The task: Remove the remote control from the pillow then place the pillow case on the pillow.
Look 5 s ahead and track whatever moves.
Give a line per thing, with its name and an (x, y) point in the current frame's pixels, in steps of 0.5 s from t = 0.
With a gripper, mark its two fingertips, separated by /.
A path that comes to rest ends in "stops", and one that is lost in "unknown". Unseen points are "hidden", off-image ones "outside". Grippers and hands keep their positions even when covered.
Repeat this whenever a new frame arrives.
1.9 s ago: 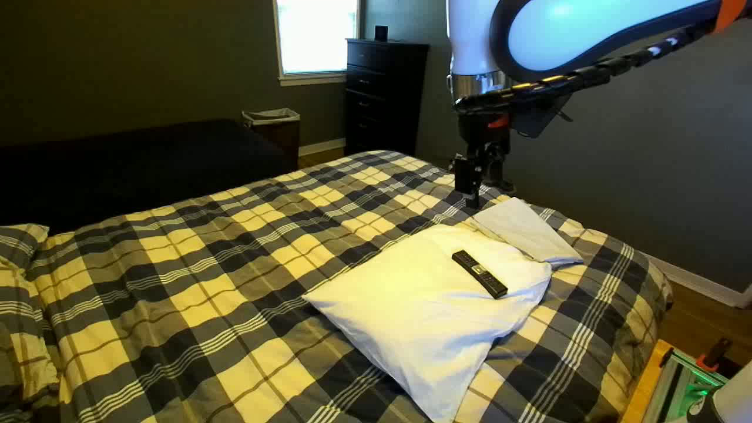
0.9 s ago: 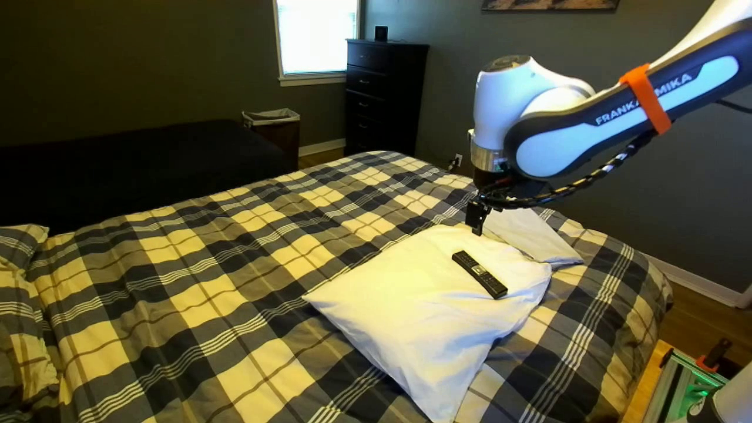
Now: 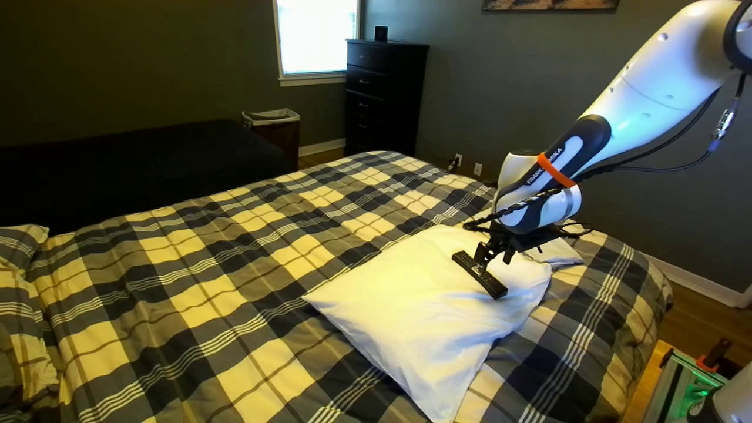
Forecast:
black remote control: (479, 274) (479, 274) (478, 275) (475, 277) (476, 275) (477, 276) (478, 276) (478, 275) (479, 274) (492, 281) (519, 301)
gripper: (505, 262)/(483, 272) (498, 268)/(476, 275) (489, 272)/(471, 277) (484, 273)/(475, 276) (486, 273)/(484, 273) (491, 268)/(475, 272) (493, 270)/(468, 278) (495, 274)/(473, 281) (489, 276)/(475, 280) (498, 282)/(482, 284) (534, 305)/(515, 305)

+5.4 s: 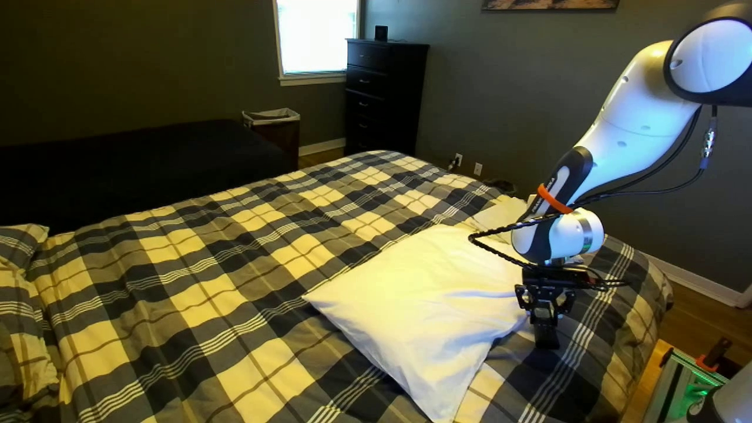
black remote control: (544, 318) (547, 320) (543, 337) stops
gripper: (554, 324)/(533, 322) (558, 328)/(537, 323) (574, 311)/(538, 304) (596, 286)/(558, 287) (594, 284)/(557, 285) (596, 267)/(561, 267) (590, 252)/(558, 255) (582, 241)/(552, 246) (575, 238)/(546, 243) (560, 240)/(532, 246) (553, 243)/(527, 251)

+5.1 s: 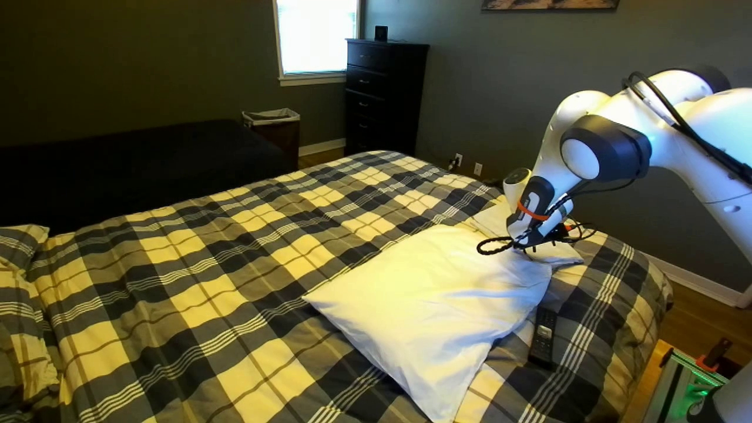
gripper: (552, 244)/(526, 251) (547, 245)/(521, 253) (546, 249)/(521, 257) (547, 252)/(525, 261) (542, 257)/(534, 261) (546, 252)/(545, 253) (549, 242)/(548, 243) (545, 233)/(544, 234) (538, 227)/(537, 227) (531, 221)/(530, 221) (518, 217)/(517, 217)

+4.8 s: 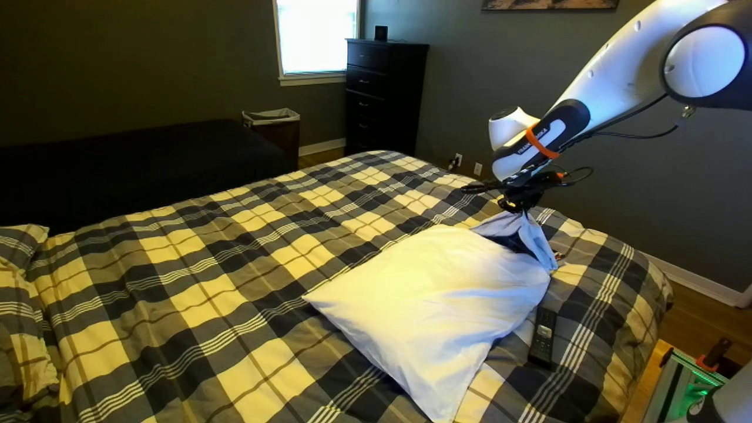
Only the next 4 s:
folded white pillow case: (516, 236) (506, 242) (497, 248) (487, 253) (477, 256) (470, 268) (468, 281) stops
gripper: (525, 218)/(524, 219) (506, 218)/(505, 219) (488, 222)/(487, 222) (478, 227)/(476, 228) (469, 225)/(468, 226) (460, 230)/(458, 232) (475, 210)/(455, 221) (500, 190)/(474, 205) (519, 187)/(497, 203)

